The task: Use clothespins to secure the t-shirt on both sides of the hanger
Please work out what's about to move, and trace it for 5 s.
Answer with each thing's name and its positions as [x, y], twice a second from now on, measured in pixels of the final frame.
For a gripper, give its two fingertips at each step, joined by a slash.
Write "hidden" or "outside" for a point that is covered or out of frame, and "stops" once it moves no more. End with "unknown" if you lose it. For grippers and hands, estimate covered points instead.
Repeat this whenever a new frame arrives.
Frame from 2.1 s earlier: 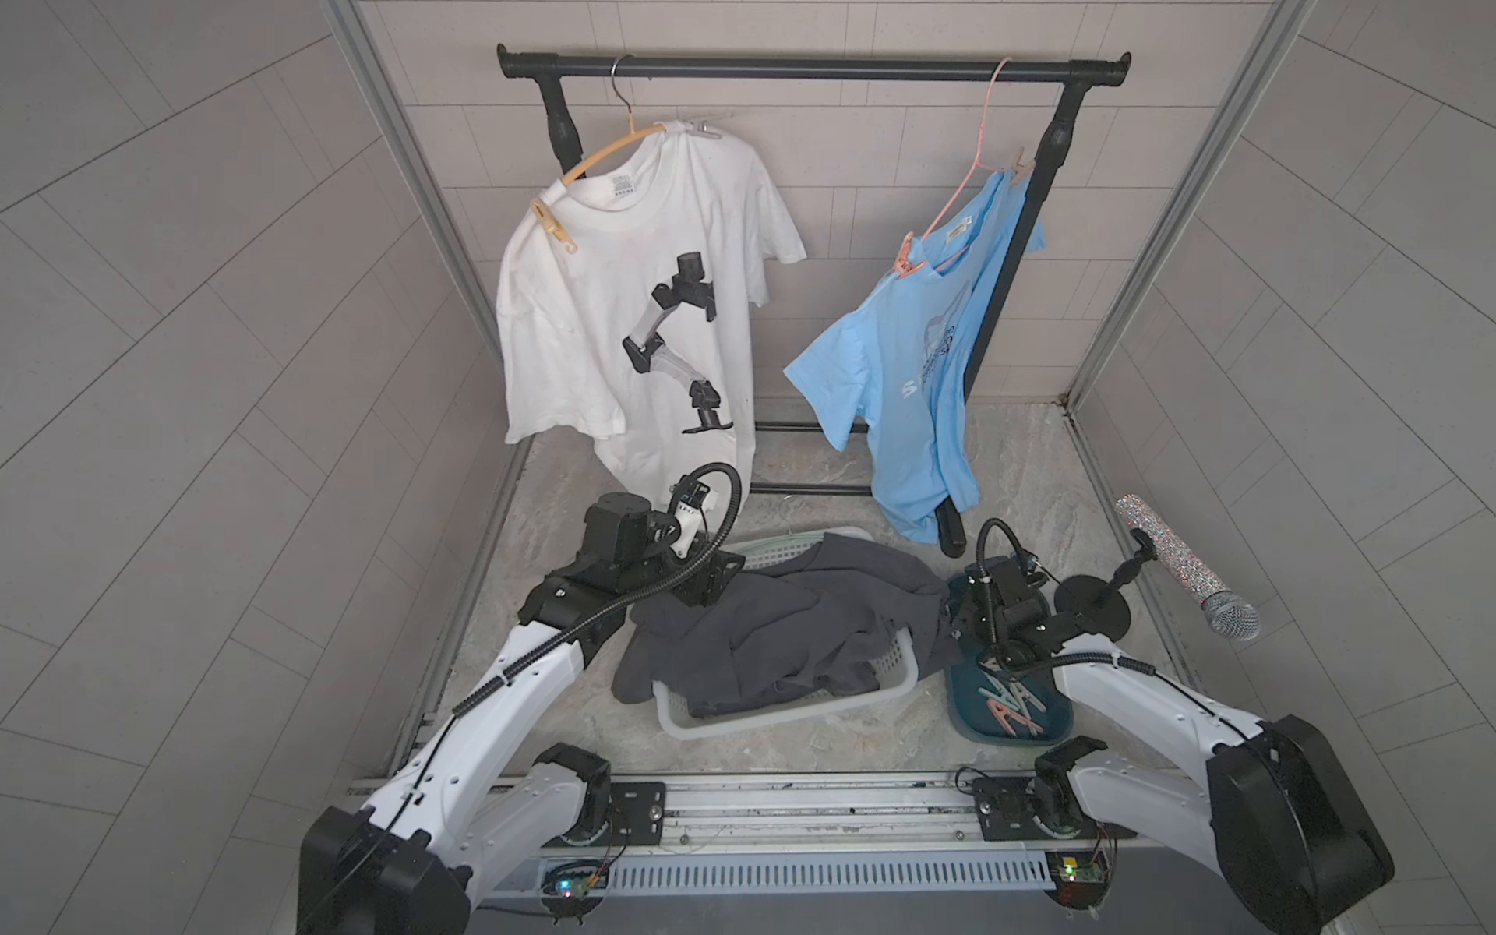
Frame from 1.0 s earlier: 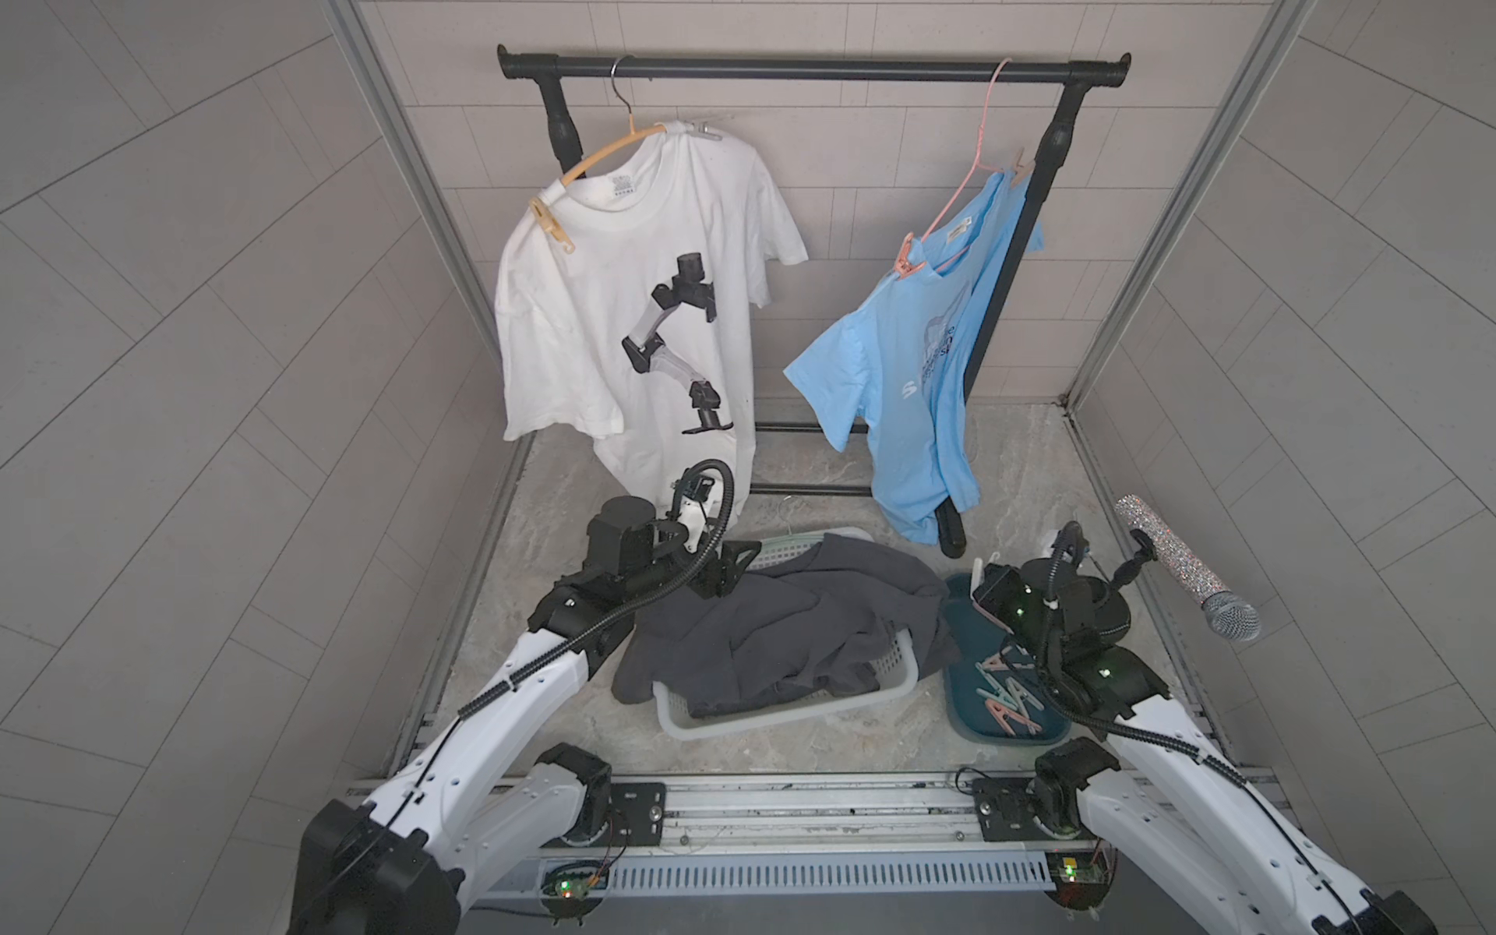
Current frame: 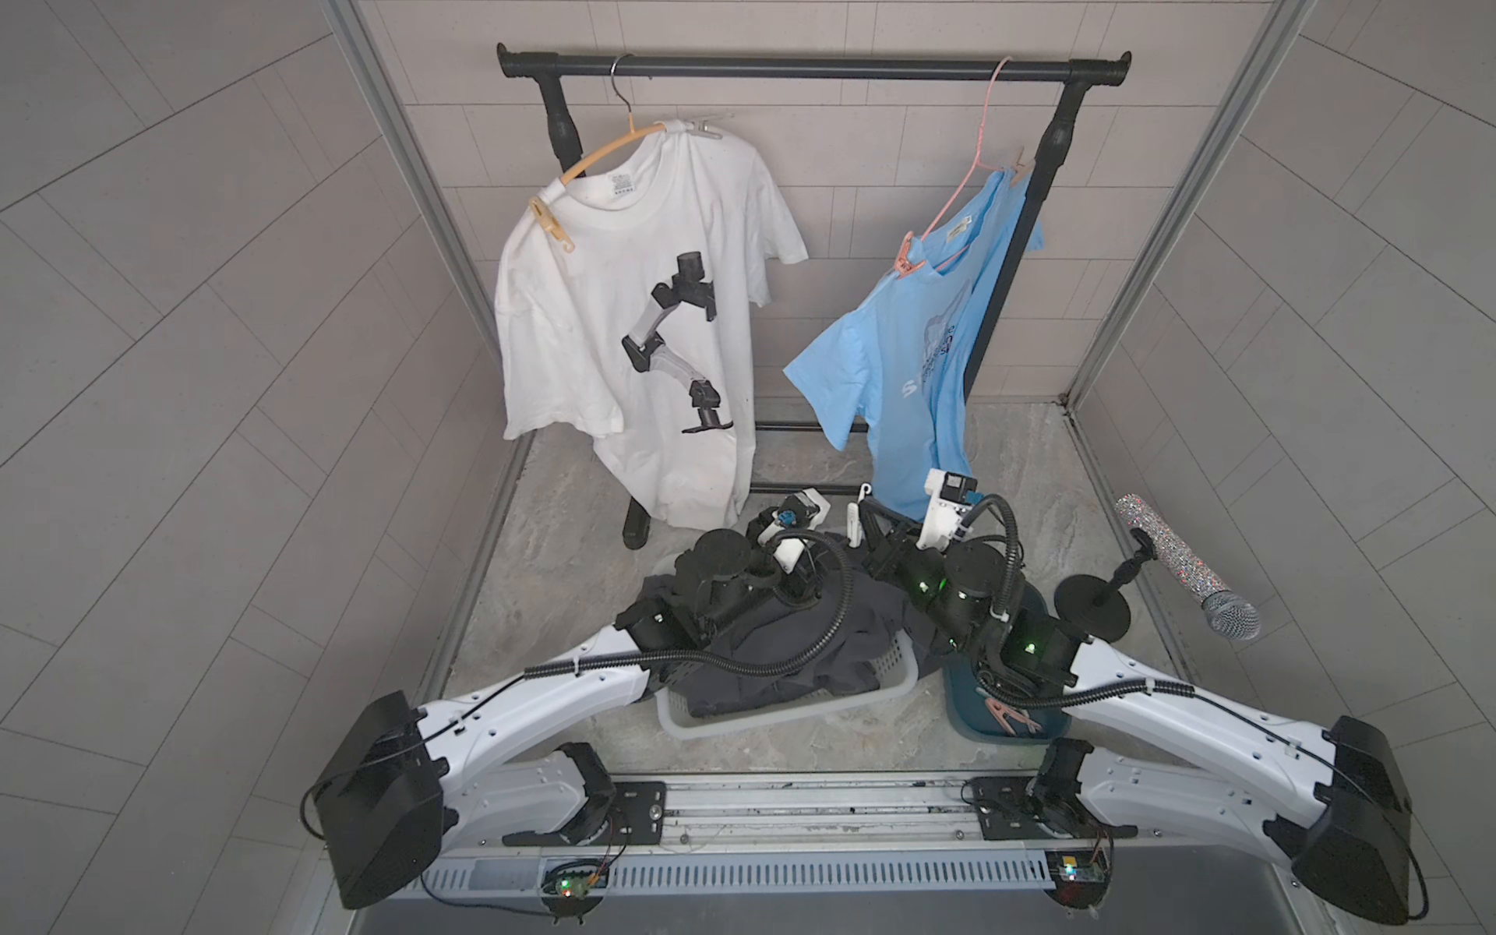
white clothespin: [858, 517] [843, 507] [832, 507] [816, 503] [816, 531] [814, 532] [809, 535] [906, 504] hidden hidden hidden
left gripper: [811, 554]/[825, 575] [823, 532]/[836, 551] [823, 519]/[834, 531] [804, 512]/[813, 521] [799, 535]/[806, 545] [799, 535]/[806, 545] [797, 535]/[804, 545] [791, 529]/[802, 541] [775, 538]/[787, 546] stops
right gripper: [853, 535]/[865, 507] [841, 527]/[851, 497] [832, 533]/[841, 500] [837, 519]/[879, 507] [830, 540]/[879, 507] [800, 556]/[829, 531] [802, 549]/[811, 531] [895, 506]/[908, 497] [929, 517]/[941, 510] [912, 531]/[923, 523] [877, 541]/[887, 533]

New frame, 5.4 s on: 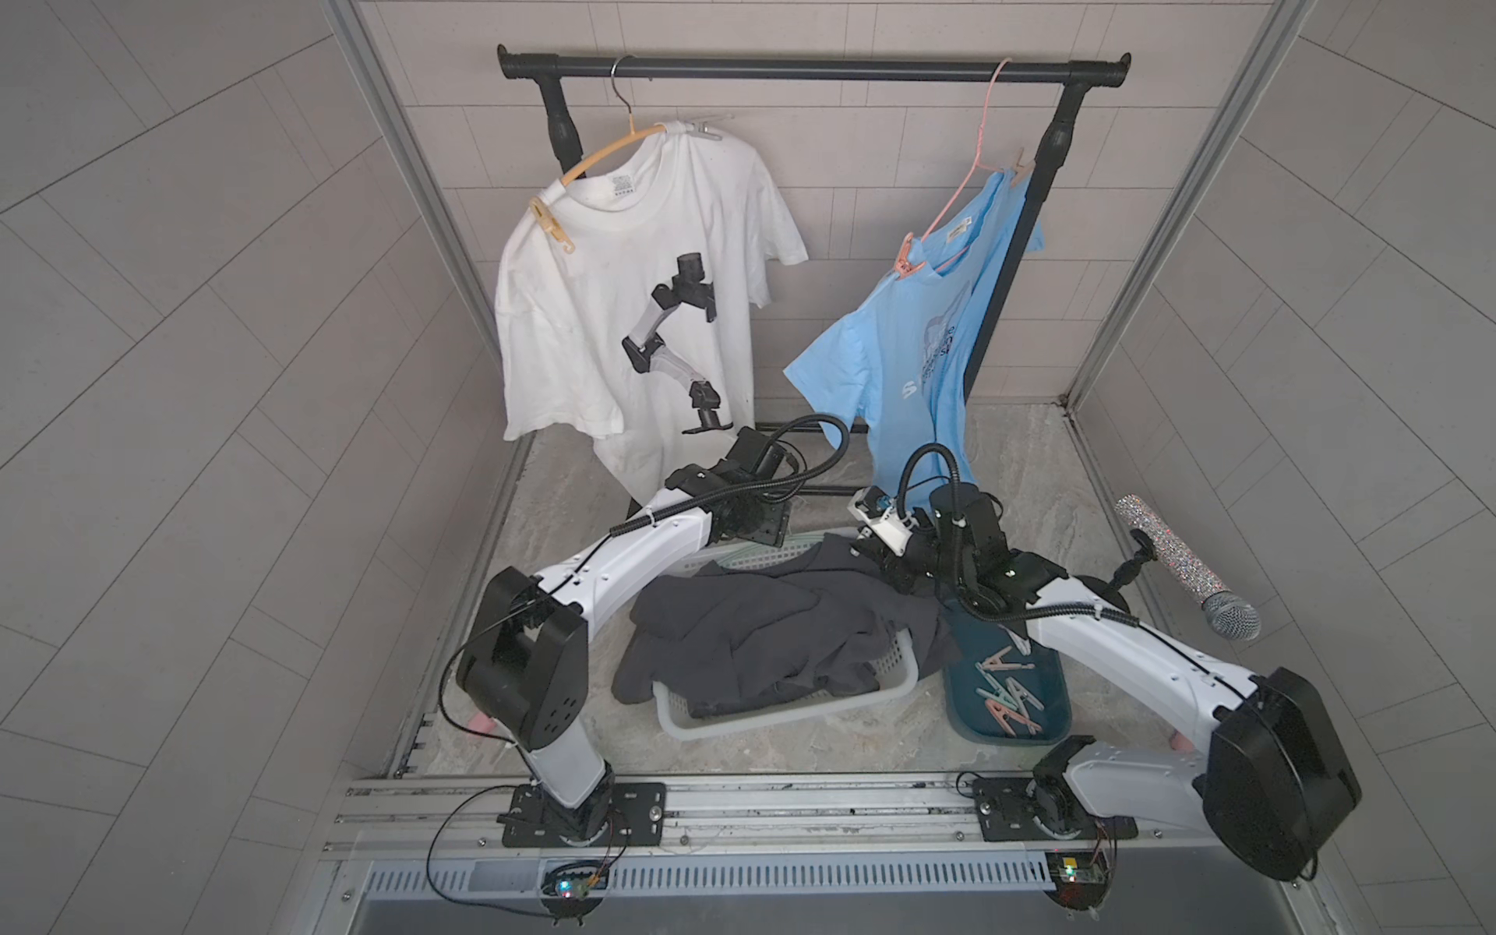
right gripper: [851, 549]/[860, 540] [846, 545]/[856, 535] [844, 541]/[856, 531] [844, 536]/[856, 527] [893, 526]/[913, 516] [960, 586]/[980, 575] [980, 638]/[1001, 630] [982, 654]/[1003, 647] [984, 661]/[1003, 654] [986, 663]/[999, 656] [988, 651]/[1000, 644]

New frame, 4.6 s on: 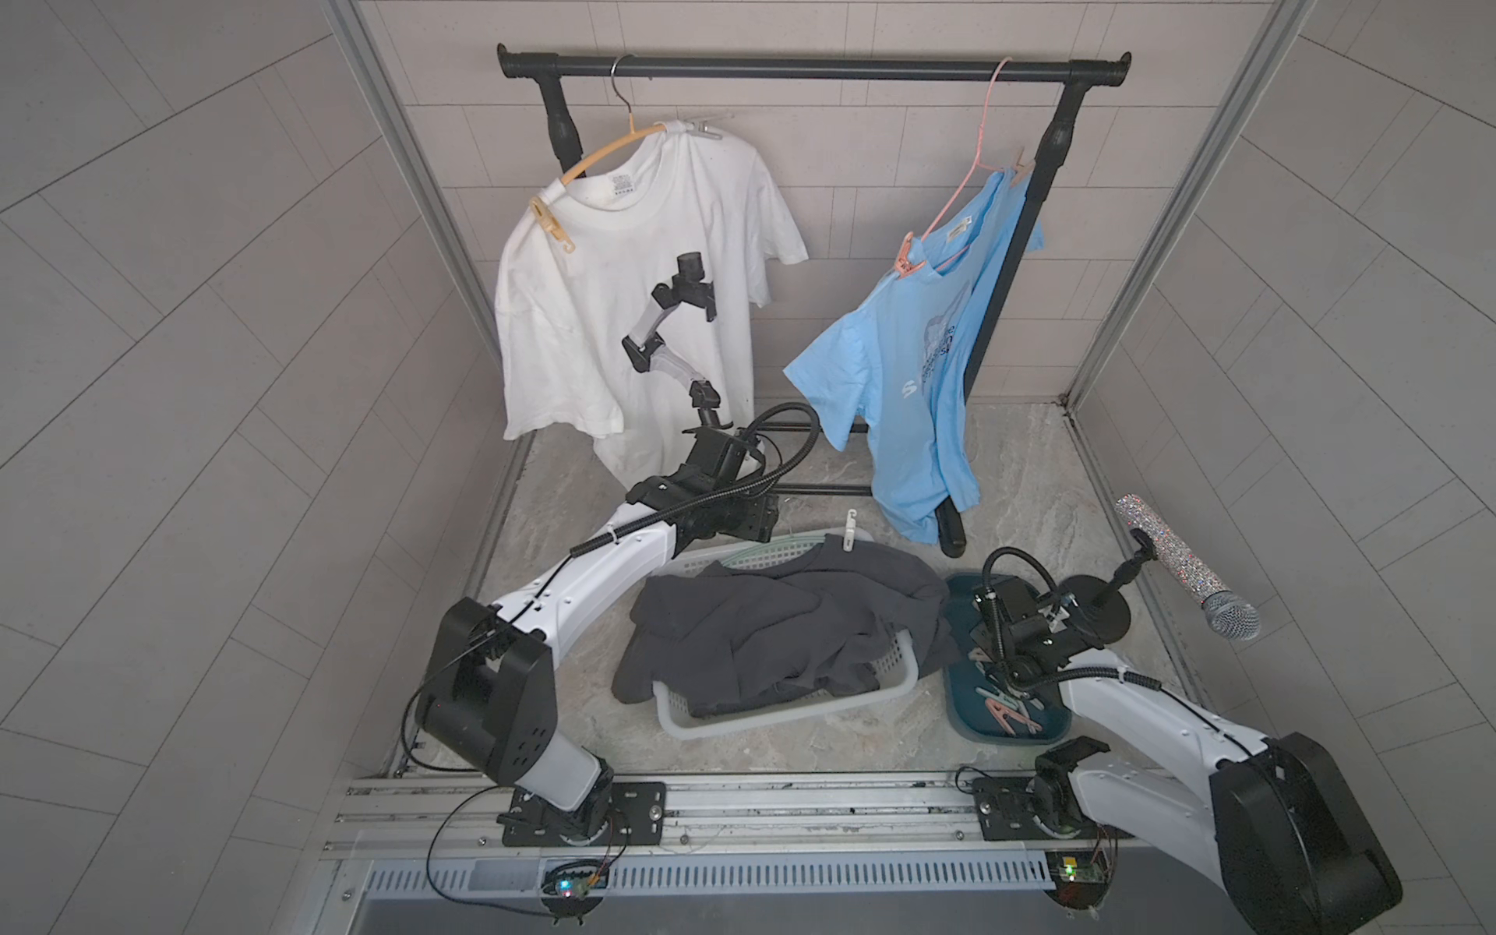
pink clothespin: [1005, 662] [993, 652] hidden hidden hidden hidden [813, 467] [802, 484] [800, 494] stops
left gripper: [755, 538]/[767, 542] [755, 535]/[767, 540] [778, 515]/[805, 525] [794, 500]/[828, 522] [797, 496]/[832, 524] [804, 496]/[832, 526] [802, 491]/[823, 514] [788, 493]/[811, 512] [784, 503]/[798, 515] stops
right gripper: [986, 664]/[998, 657] [989, 647]/[1000, 640] [980, 586]/[992, 562] [948, 514]/[960, 499] [907, 451]/[919, 444] [813, 456]/[823, 449] [785, 465]/[797, 458] [797, 477]/[820, 467] [790, 512]/[825, 489] [788, 526]/[825, 496] [785, 517]/[813, 500]

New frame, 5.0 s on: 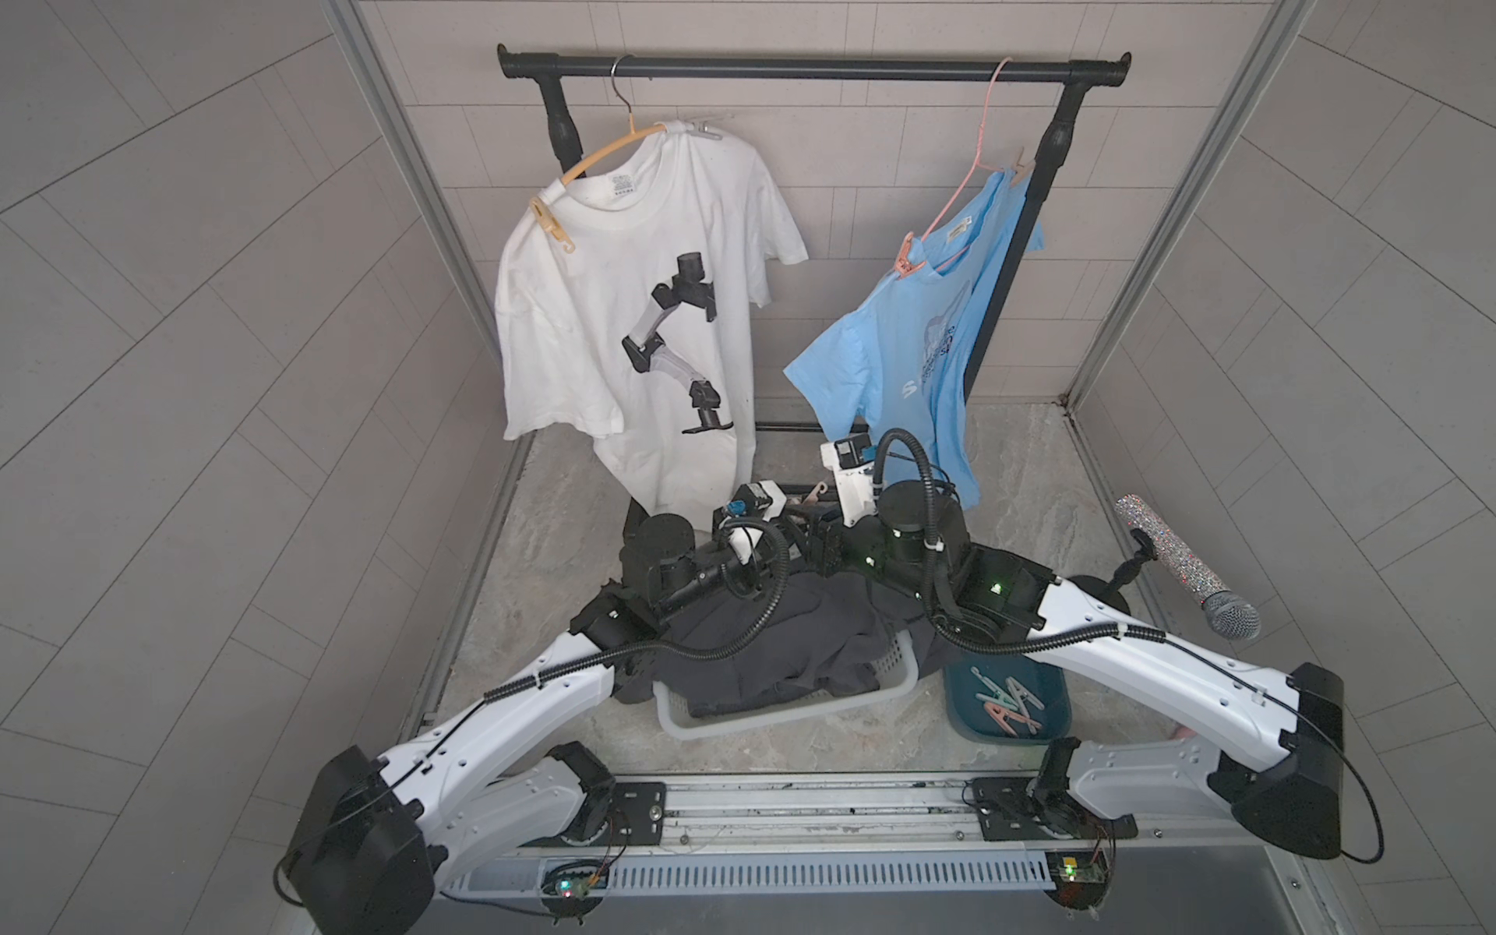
pink clothespin: [809, 498] [806, 500] [830, 446] [739, 505] [699, 556] [703, 562] [706, 566] hidden hidden hidden hidden
left gripper: [790, 510]/[799, 519] [790, 510]/[802, 521] [741, 498]/[795, 512] [603, 463]/[633, 453] stops
right gripper: [785, 517]/[813, 500] [788, 507]/[804, 498] [816, 444]/[827, 437] [725, 524]/[729, 507] [690, 563]/[692, 547] [698, 572]/[698, 557] [698, 573]/[699, 560] [685, 561]/[694, 552] [687, 572]/[696, 562] stops

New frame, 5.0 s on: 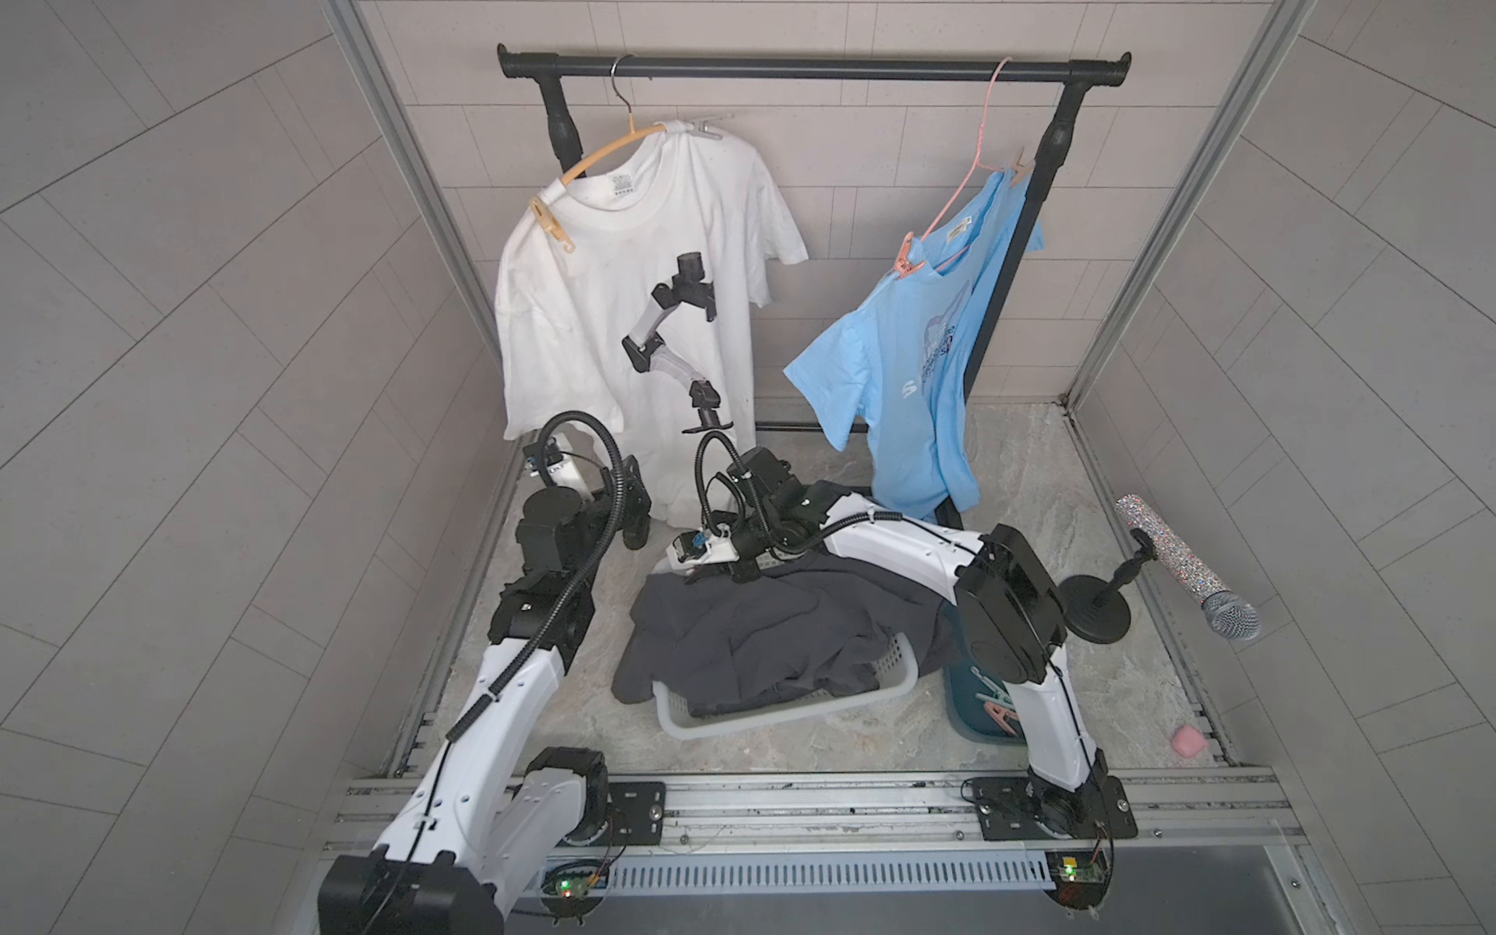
pink clothespin: hidden [699, 554] [713, 542] [720, 540] [720, 533] stops
mint green hanger: [776, 554] [788, 549] [802, 538] stops
right gripper: [692, 577]/[699, 566] [699, 566]/[706, 554] [713, 556]/[720, 545] [725, 541]/[732, 520] [747, 469]/[766, 459] [796, 509]/[814, 503] [809, 535]/[831, 528] stops

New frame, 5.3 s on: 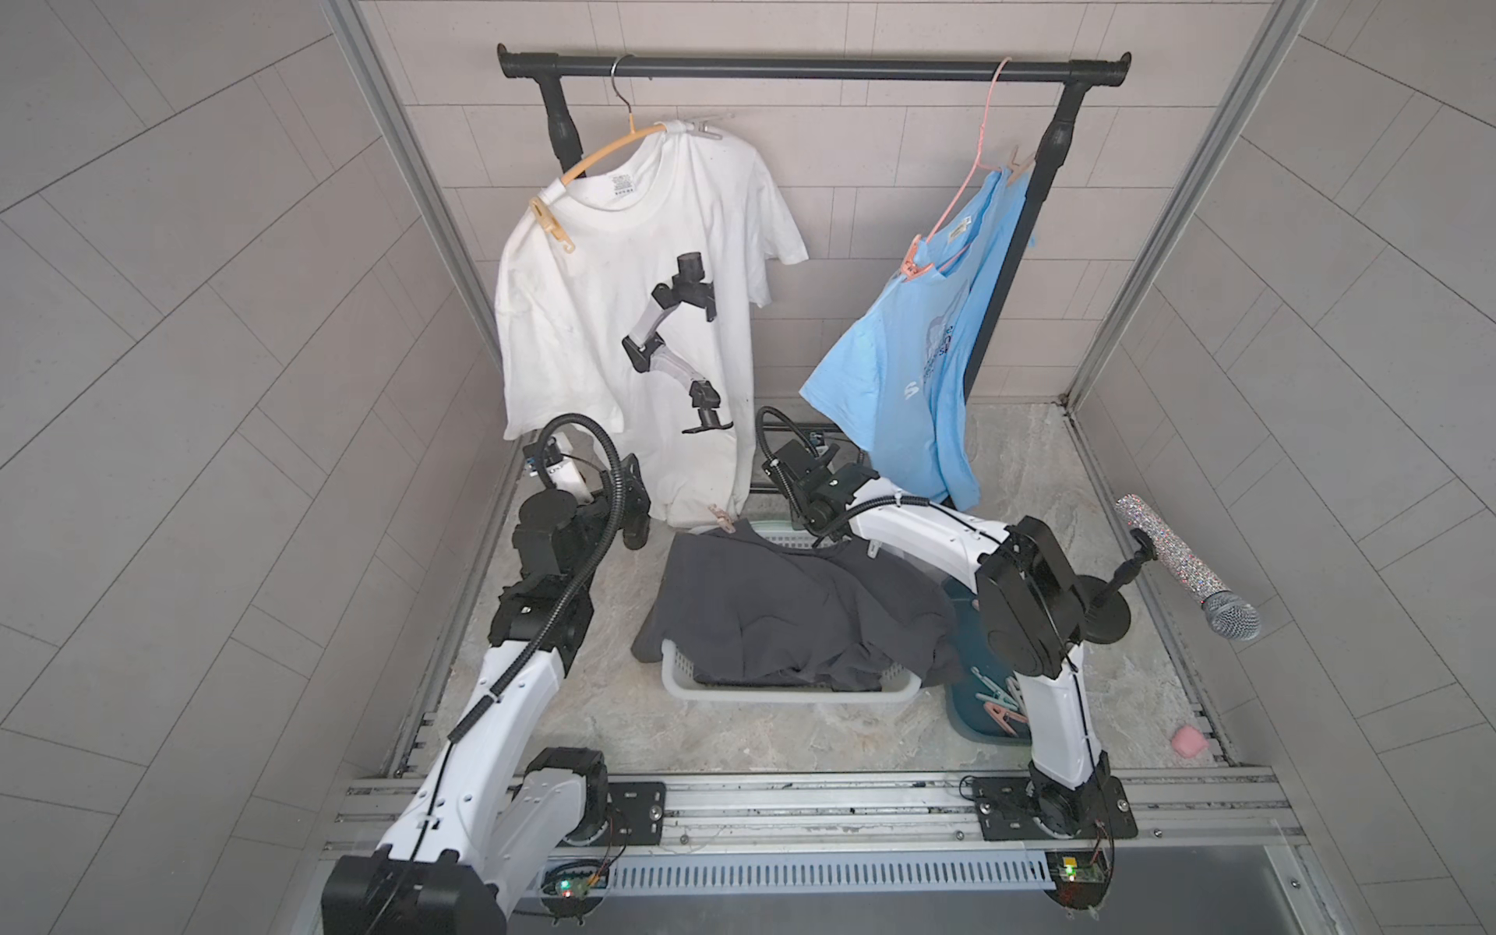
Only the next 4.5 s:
pink clothespin: [722, 521] [718, 543] [711, 566] [697, 593] [704, 590] [723, 545] [743, 537] [738, 557] [724, 567] [705, 568]
dark gray t-shirt: [797, 610] [802, 613] [807, 616] [808, 624] [803, 614] [814, 579] [834, 564] [826, 568] [810, 569] [793, 568]
mint green hanger: [802, 538] [807, 539] [811, 542] [810, 554] [830, 526] [865, 461] [885, 444] [877, 449] [859, 448] [840, 445]
left gripper: [598, 465]/[636, 453] [584, 460]/[625, 446] [570, 456]/[617, 441] [556, 454]/[616, 447] [554, 441]/[624, 445] [574, 437]/[641, 462] [626, 483]/[679, 542] [656, 504]/[697, 571] [680, 508]/[699, 568] [677, 522]/[688, 554]
right gripper: [816, 545]/[827, 538] [809, 538]/[821, 531] [802, 526]/[814, 519] [793, 504]/[804, 496] [806, 475]/[816, 465] [842, 410]/[852, 400] [862, 396]/[874, 386] [854, 404]/[864, 392] [837, 404]/[846, 392] [819, 402]/[828, 390]

